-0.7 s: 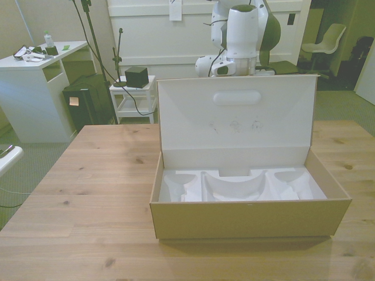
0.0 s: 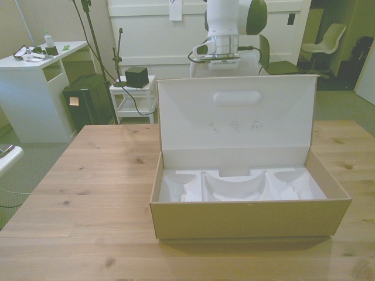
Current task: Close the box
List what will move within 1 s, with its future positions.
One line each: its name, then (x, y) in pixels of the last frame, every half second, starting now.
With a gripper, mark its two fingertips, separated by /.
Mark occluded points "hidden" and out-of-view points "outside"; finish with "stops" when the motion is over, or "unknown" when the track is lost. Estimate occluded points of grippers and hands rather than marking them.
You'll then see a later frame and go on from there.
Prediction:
robot gripper: (209, 112)/(240, 110) (186, 84)/(220, 82) (169, 95)/(209, 93)

